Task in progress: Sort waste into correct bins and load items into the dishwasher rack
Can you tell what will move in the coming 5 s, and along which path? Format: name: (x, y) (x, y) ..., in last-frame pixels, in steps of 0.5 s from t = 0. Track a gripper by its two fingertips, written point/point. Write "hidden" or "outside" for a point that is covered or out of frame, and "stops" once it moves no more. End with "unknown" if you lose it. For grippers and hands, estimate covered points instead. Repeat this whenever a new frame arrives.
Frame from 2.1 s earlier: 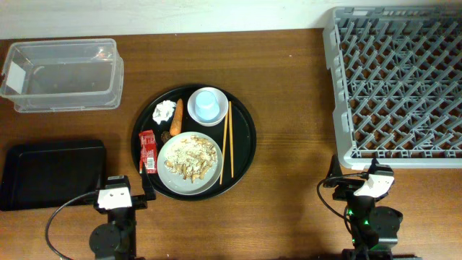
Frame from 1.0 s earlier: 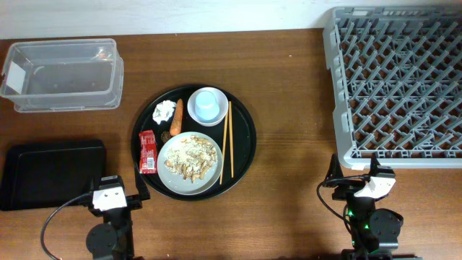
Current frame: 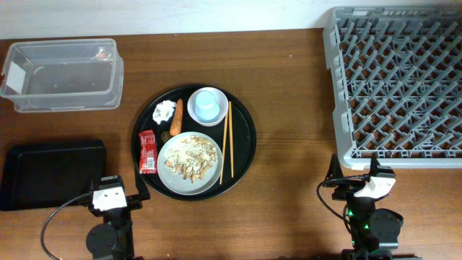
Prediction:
robot's left gripper: (93, 172)/(134, 164) (93, 172)/(134, 164) (93, 172)/(134, 164) (93, 172)/(134, 164) (93, 172)/(134, 164) (93, 172)/(134, 164) (93, 172)/(134, 164) (125, 161)/(163, 167) (173, 173)/(198, 210) (159, 145)/(184, 180) (117, 141)/(155, 145)

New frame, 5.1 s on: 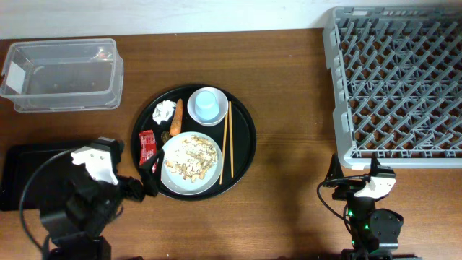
robot's left gripper: (123, 143)/(160, 150) (142, 160)/(184, 161) (174, 162)/(215, 164) (202, 169)/(233, 173) (214, 162)/(236, 165) (218, 163)/(233, 165) (215, 169)/(228, 170) (219, 166)/(227, 167) (217, 170)/(223, 170) (218, 169)/(222, 169) (219, 168)/(219, 168)

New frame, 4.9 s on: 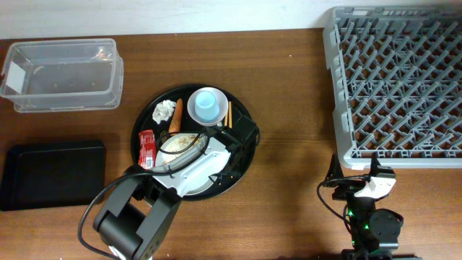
pale grey plate: (188, 164) (183, 165) (181, 165) (176, 162) (171, 160) (147, 150) (105, 144) (75, 145) (54, 154) (49, 154) (44, 148)
rice and food scraps: (190, 158) (186, 159) (183, 159) (178, 157) (173, 154) (148, 144) (104, 140) (75, 148) (59, 168) (56, 180) (60, 181)
robot's left gripper: (219, 168)/(219, 168) (214, 171)/(214, 171) (212, 168)/(212, 168) (212, 170)/(212, 170) (206, 168)/(206, 168) (188, 153)/(188, 153) (138, 134)/(138, 134) (98, 125)/(98, 125) (66, 132)/(66, 132) (49, 130)/(49, 130) (25, 133)/(25, 133)

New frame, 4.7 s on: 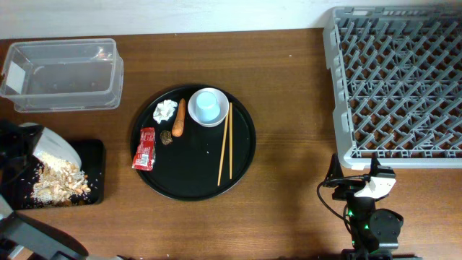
pale grey plate: (48, 150) (41, 147) (35, 149) (37, 148) (46, 145) (86, 135) (147, 165) (180, 174) (186, 164) stops
robot's left gripper: (43, 129)/(43, 129) (21, 132)/(21, 132) (10, 136)/(10, 136) (12, 136)/(12, 136) (16, 133)/(16, 133) (61, 113)/(61, 113) (169, 150)/(169, 150) (218, 165)/(218, 165) (219, 157)/(219, 157) (214, 160)/(219, 160) (211, 144)/(230, 145)

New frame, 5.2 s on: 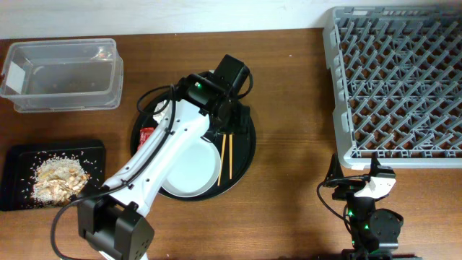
pale grey plate: (188, 165) (188, 165) (188, 165) (188, 165) (188, 165) (188, 165) (191, 165) (196, 163) stops
red wrapper: (144, 149) (144, 149) hidden (144, 149) (144, 149) (144, 149) (146, 149) (150, 151) (148, 148) hidden (92, 80)
orange carrot: hidden (179, 118) (179, 118) (179, 118) (179, 118) (179, 118) (183, 117) (189, 116) stops
small white bowl: hidden (208, 107) (208, 107) (208, 107) (208, 107) (208, 107) (211, 106) (216, 106) stops
light blue cup: hidden (207, 105) (207, 105) (207, 105) (207, 105) (207, 105) (210, 105) (216, 104) stops
wooden chopstick: (223, 147) (223, 147) (223, 147) (223, 147) (223, 147) (223, 147) (226, 147) (231, 145) stops
robot's left gripper: (204, 123)/(241, 125) (181, 96)/(217, 90) (184, 96)/(219, 91) (110, 101)/(145, 86) (117, 138)/(144, 126) (129, 163)/(152, 153) (138, 165)/(156, 159) (144, 162)/(158, 158) (152, 154)/(152, 154) (135, 99)/(135, 99) (69, 40)/(69, 40)

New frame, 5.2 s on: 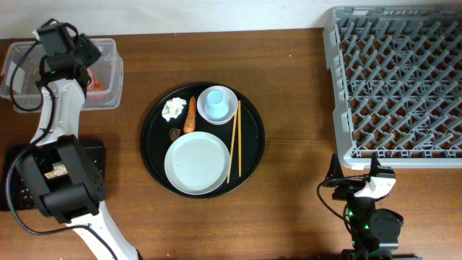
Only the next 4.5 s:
crumpled white napkin: (174, 108) (174, 108) (174, 108) (174, 108) (174, 108) (174, 108) (168, 88) hidden (95, 82) hidden
robot's left gripper: (67, 59)/(88, 43) (86, 62)/(113, 42) (152, 103)/(181, 88) (161, 118)/(185, 106) (162, 117)/(182, 106) (165, 118)/(180, 110) (170, 114)/(170, 114) (118, 52)/(118, 52) (58, 74)/(75, 59) (78, 66)/(106, 43)

